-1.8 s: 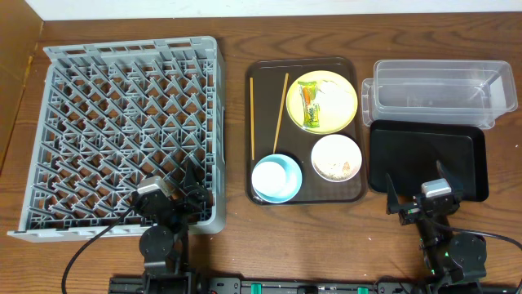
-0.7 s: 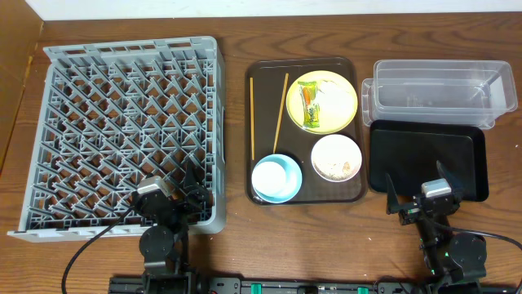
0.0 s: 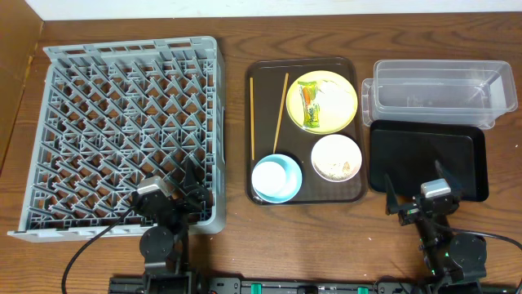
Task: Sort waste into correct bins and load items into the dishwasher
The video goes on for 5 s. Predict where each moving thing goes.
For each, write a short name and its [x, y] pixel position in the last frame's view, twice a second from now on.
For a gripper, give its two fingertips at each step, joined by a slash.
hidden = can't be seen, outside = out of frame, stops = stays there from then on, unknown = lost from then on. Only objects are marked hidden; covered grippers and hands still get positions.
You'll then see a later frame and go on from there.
green and yellow snack wrapper: [309, 104] [309, 104] [309, 104] [309, 104] [309, 104] [338, 86] [373, 63] [414, 86] [413, 98] stops
left gripper: [139, 165]/[190, 161] [147, 160]/[201, 161] [192, 124]/[206, 151] [207, 120]/[212, 151] stops
right gripper: [387, 174]/[436, 161] [378, 177]/[425, 154] [368, 140]/[373, 117] [325, 119]/[319, 96] [306, 113]/[311, 102] [331, 98]/[338, 91] [367, 79]/[372, 74] [403, 80]/[409, 75] [335, 93]/[340, 79] [324, 102]/[330, 92] [351, 81]/[356, 74]

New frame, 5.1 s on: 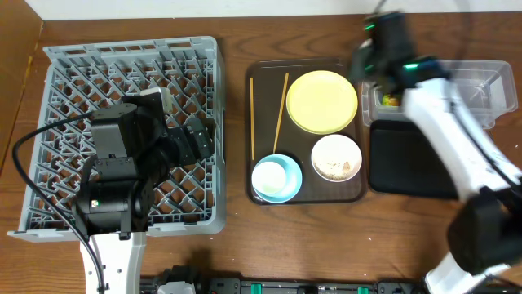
pinkish white bowl: [336, 158] [336, 158] [336, 158] [337, 157] [338, 156] [339, 155] [341, 155] [343, 151] [340, 153] [382, 146] [409, 140]
rice and food scraps: [336, 163] [336, 163] [336, 163] [336, 163] hidden hidden hidden hidden [340, 158] [385, 150] [423, 165]
right gripper: [357, 75]/[362, 69] [359, 96]/[361, 84] [340, 132]/[345, 120] [311, 170]/[322, 160] [313, 171]/[323, 163] [315, 172]/[324, 165] [317, 170]/[324, 164] [318, 166]/[325, 162] [316, 166]/[322, 162] [359, 140]/[365, 137] [406, 136]/[404, 131]

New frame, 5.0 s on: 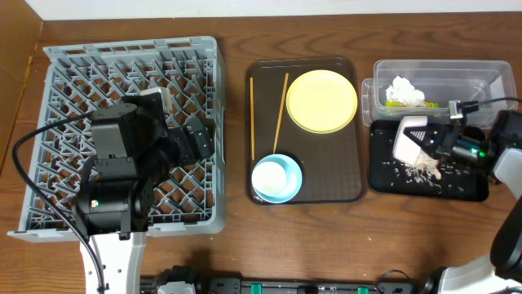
pinkish white bowl: [409, 140] [410, 136] [410, 132] [412, 130] [410, 122] [385, 132] [365, 142] [352, 151] [340, 160] [334, 163] [334, 163]
rice and food scraps: [423, 165] [421, 163] [418, 161] [418, 159] stops
left gripper: [208, 121]/[214, 152] [208, 121]/[214, 152] [208, 121]/[214, 152] [208, 121]/[214, 152] [208, 121]/[214, 152] [208, 121]/[214, 152] [208, 121]/[214, 152] [208, 121]/[214, 152] [208, 121]/[214, 152] [217, 127]/[219, 154] [227, 139]/[225, 160]
right gripper: [406, 136]/[404, 131] [408, 133]/[406, 128] [407, 130]/[405, 125] [408, 127]/[405, 122] [407, 120]/[405, 115] [375, 134]/[373, 129] [347, 147]/[345, 140] [324, 159]/[322, 148] [301, 171]/[299, 155] [291, 177]/[287, 160] [311, 163]/[306, 148]

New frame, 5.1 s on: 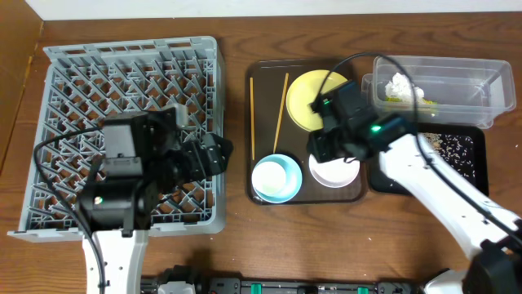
white cup: [269, 177] [269, 177] [269, 177] [269, 177] [275, 166] [283, 153] [277, 150] [266, 153] [263, 147] [264, 145] [267, 138]
left gripper: [228, 142]/[227, 162] [240, 150]/[241, 166] [256, 156]/[259, 171] [244, 154]/[246, 167] [240, 146]/[239, 159] [240, 138]/[237, 151] [251, 141]/[247, 149] [260, 148]/[263, 150] [262, 150]/[265, 152] stops
right gripper: [316, 159]/[311, 145] [326, 162]/[318, 149] [328, 160]/[320, 148] [302, 174]/[294, 160] [299, 167]/[293, 154] [304, 154]/[300, 142] [297, 145]/[294, 138] [285, 145]/[283, 139] [283, 142]/[281, 136] [286, 141]/[285, 135] [289, 137]/[289, 131]

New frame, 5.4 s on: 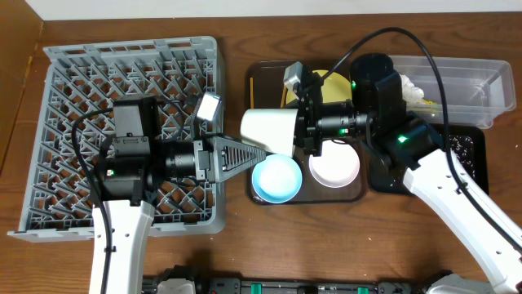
white cup: [269, 131] [288, 136] [288, 136] [286, 134] [279, 126] [220, 147] hidden [108, 204] [115, 206] [127, 209] [129, 210]
left gripper: [263, 151]/[267, 155] [263, 129]/[265, 136] [272, 136]/[276, 141] [278, 141]/[284, 144] [272, 133]/[277, 135] [216, 142]/[222, 153] [154, 165]/[154, 185] [124, 183]/[113, 208] [121, 187]/[104, 217] [123, 186]/[107, 221] [142, 165]/[126, 196]
right gripper: [292, 134]/[292, 128] [310, 131]/[308, 123] [310, 131]/[308, 123] [309, 130]/[307, 119] [306, 128]/[302, 104] [304, 134]/[301, 122] [304, 142]/[301, 136] [305, 147]/[302, 141] [306, 149]/[303, 143] [307, 149]/[303, 143] [310, 147]/[307, 140]

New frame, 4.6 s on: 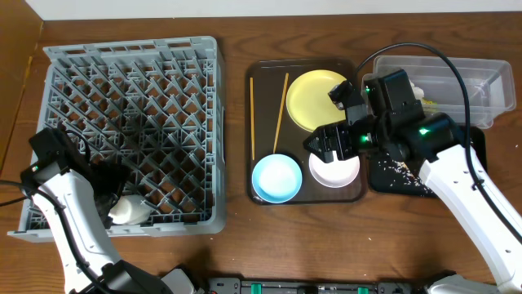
left gripper: [124, 186]/[108, 222] [147, 159]/[130, 189] [232, 164]/[228, 168] stops
right gripper: [307, 149]/[303, 143] [311, 147]/[308, 140] [334, 140]/[329, 126] [321, 139]/[315, 124] [307, 138]/[300, 121] [307, 153]/[299, 136] [305, 153]/[297, 134] [318, 161]/[303, 133] [385, 169]/[373, 138] [402, 171]/[418, 150] [403, 173]/[454, 164]

